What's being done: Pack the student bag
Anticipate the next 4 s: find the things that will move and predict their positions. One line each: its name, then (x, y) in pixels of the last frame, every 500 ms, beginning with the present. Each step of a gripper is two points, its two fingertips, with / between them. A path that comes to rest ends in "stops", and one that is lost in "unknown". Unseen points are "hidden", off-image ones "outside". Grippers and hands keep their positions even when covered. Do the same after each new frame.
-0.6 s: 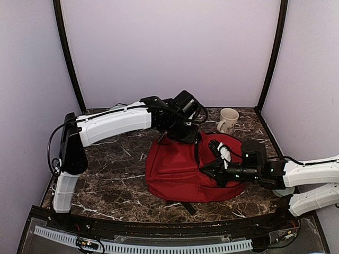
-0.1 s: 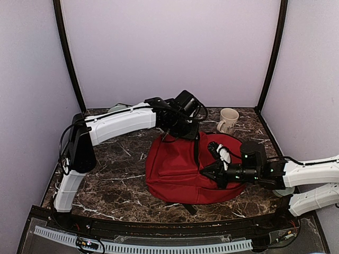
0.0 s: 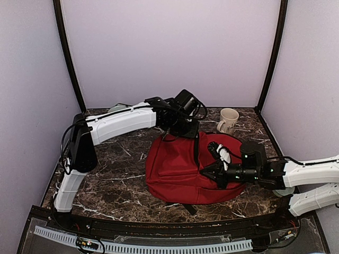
robot's left gripper: (191, 134)/(192, 134) (188, 129)/(191, 129) (139, 111)/(161, 116) (80, 131)/(100, 135) (78, 138)/(96, 139) (78, 134)/(95, 135) (74, 135)/(92, 135) stops
robot's right gripper: (200, 172)/(200, 172) (200, 177)/(204, 170) (211, 155)/(224, 145) (243, 131)/(262, 128) (256, 142)/(274, 143) (252, 132)/(270, 132) (256, 132)/(273, 133) stops

